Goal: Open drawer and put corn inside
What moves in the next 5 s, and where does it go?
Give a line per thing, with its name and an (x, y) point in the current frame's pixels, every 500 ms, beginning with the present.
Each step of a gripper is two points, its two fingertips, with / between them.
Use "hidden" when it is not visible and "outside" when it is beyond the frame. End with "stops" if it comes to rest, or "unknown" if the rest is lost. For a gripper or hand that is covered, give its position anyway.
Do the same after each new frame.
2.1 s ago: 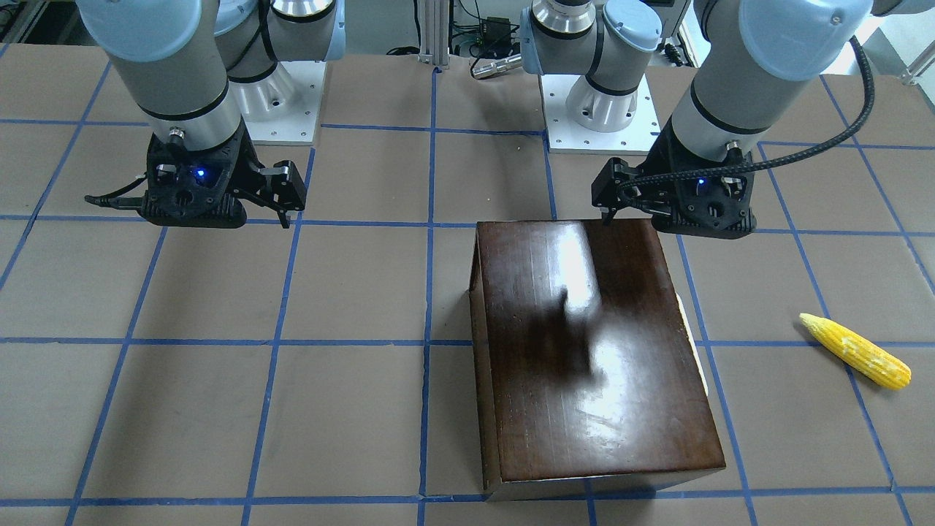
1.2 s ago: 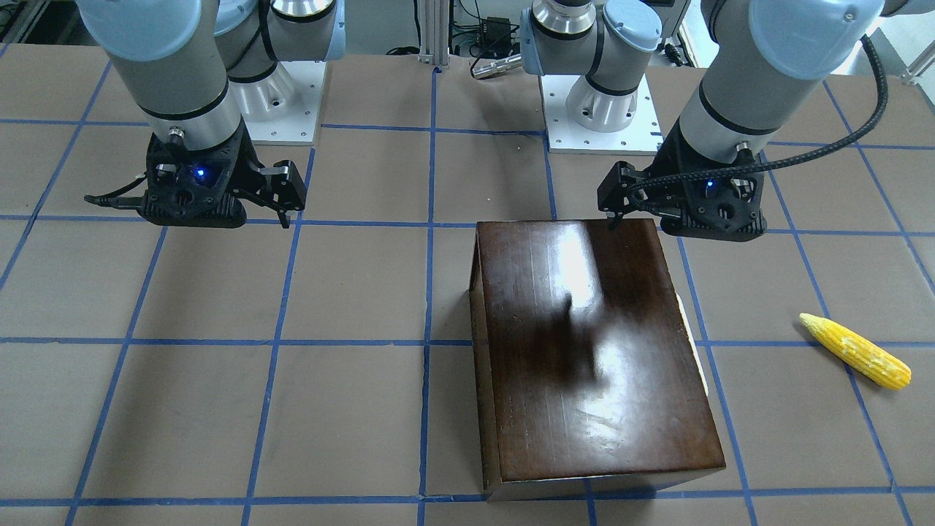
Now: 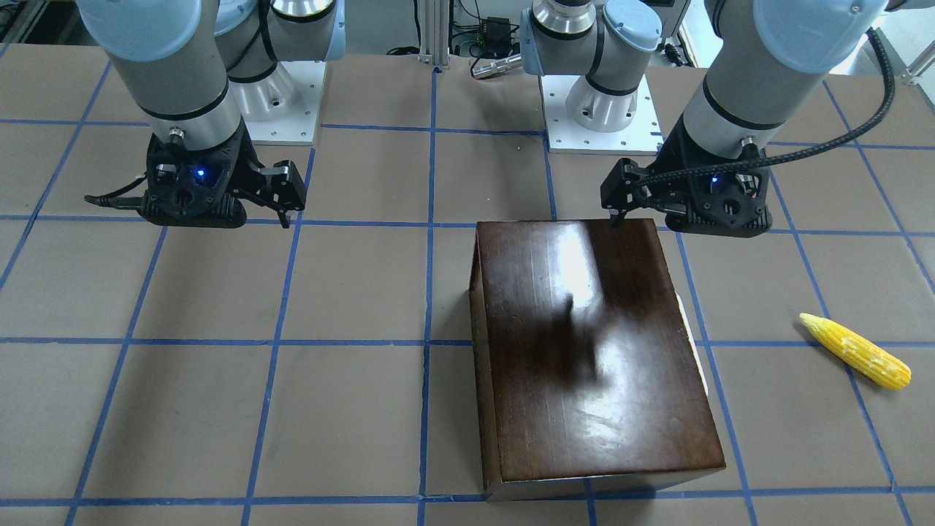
robot's left gripper: (683, 228)/(615, 223) (716, 232)/(649, 231) (788, 244)/(728, 241) (812, 281)/(760, 277) (778, 312)/(730, 304) (756, 332)/(710, 323) (744, 344)/(699, 335) (733, 356)/(691, 345) (726, 360)/(685, 350) (720, 364)/(680, 352) (716, 365)/(677, 353)

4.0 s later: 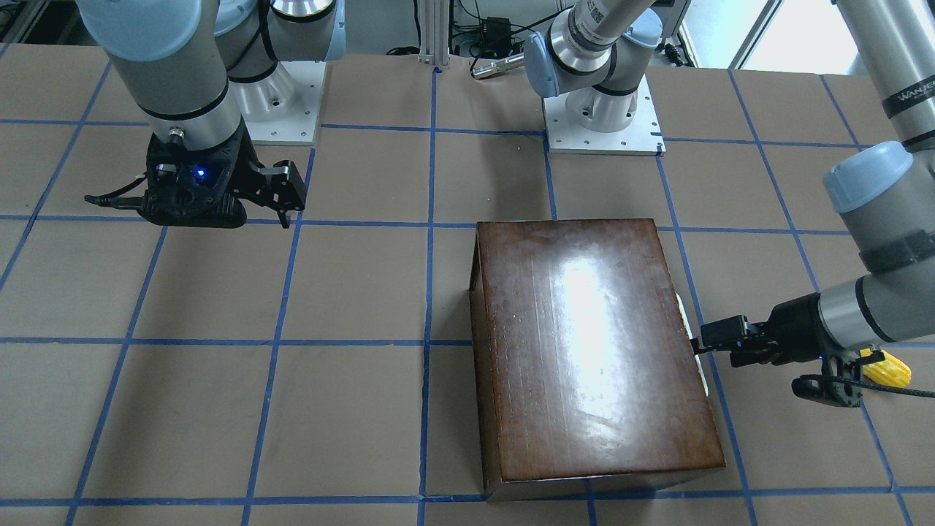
wooden drawer with white handle: (602, 352) (602, 352) (602, 352) (604, 352) (610, 352) (615, 352) (621, 351) (630, 351) (644, 351) (658, 351) (675, 350)
robot's left gripper: (727, 360)/(686, 349) (720, 364)/(680, 352) (716, 365)/(677, 353) (721, 366)/(681, 353) (729, 367)/(689, 352) (738, 365)/(696, 349) (748, 367)/(705, 350) (754, 375)/(711, 356) (770, 374)/(728, 355) (785, 373)/(742, 354) (806, 371)/(761, 351)

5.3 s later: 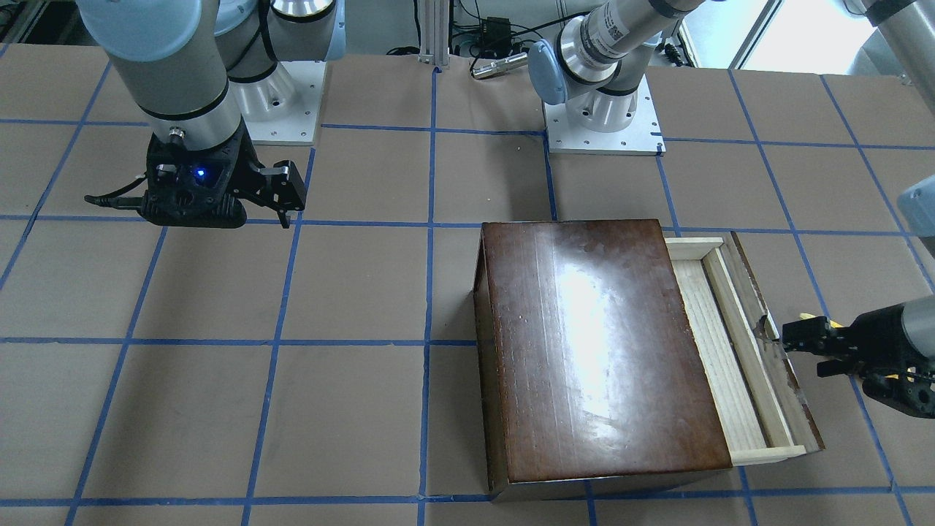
robot's left gripper: (814, 370)/(769, 350) (828, 364)/(782, 343) (869, 342)/(821, 329) (907, 321)/(865, 329) (931, 318)/(892, 340) (927, 323)/(893, 352) (897, 320)/(869, 353) (891, 329)/(865, 363) (877, 334)/(857, 372) (870, 340)/(853, 372) (876, 347)/(866, 364)

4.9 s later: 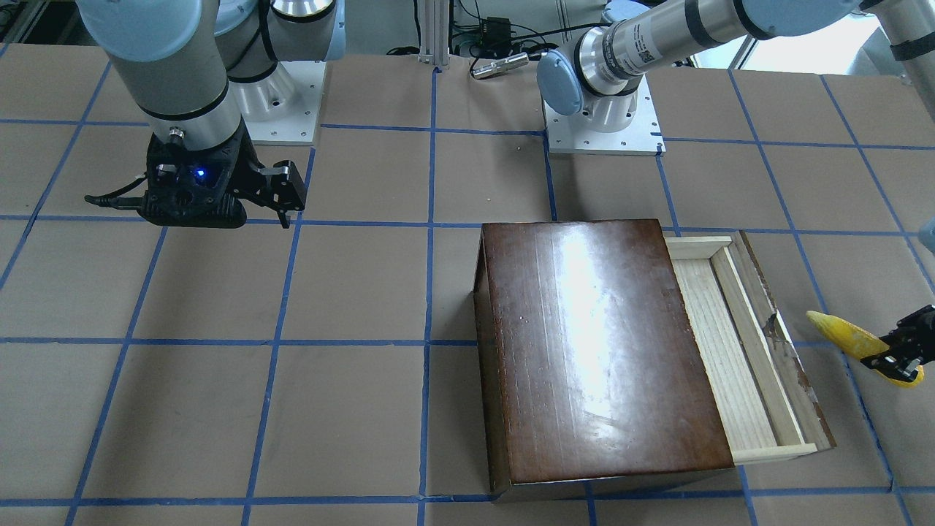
yellow corn cob: (868, 348) (884, 343) (892, 334) (895, 323) (890, 314) (837, 324) (784, 334) (740, 343) (742, 347) stops
robot's left gripper: (872, 347)/(863, 364) (903, 341)/(891, 357) outside outside/(934, 323) (874, 334)/(855, 337) (787, 341)/(770, 343) (752, 342)/(735, 344) (741, 353)/(725, 354) (748, 355)/(714, 357) (770, 341)/(709, 344) (766, 323)/(697, 324)

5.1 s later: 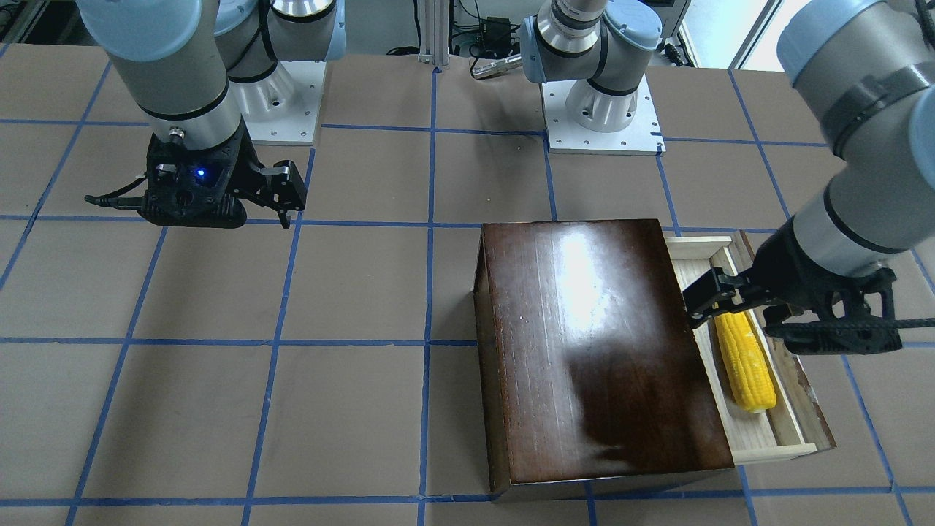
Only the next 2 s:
robot's left gripper: (757, 320)/(687, 321) (671, 285)/(597, 286) (646, 264)/(577, 264) (660, 251)/(591, 252) (657, 240)/(589, 241)

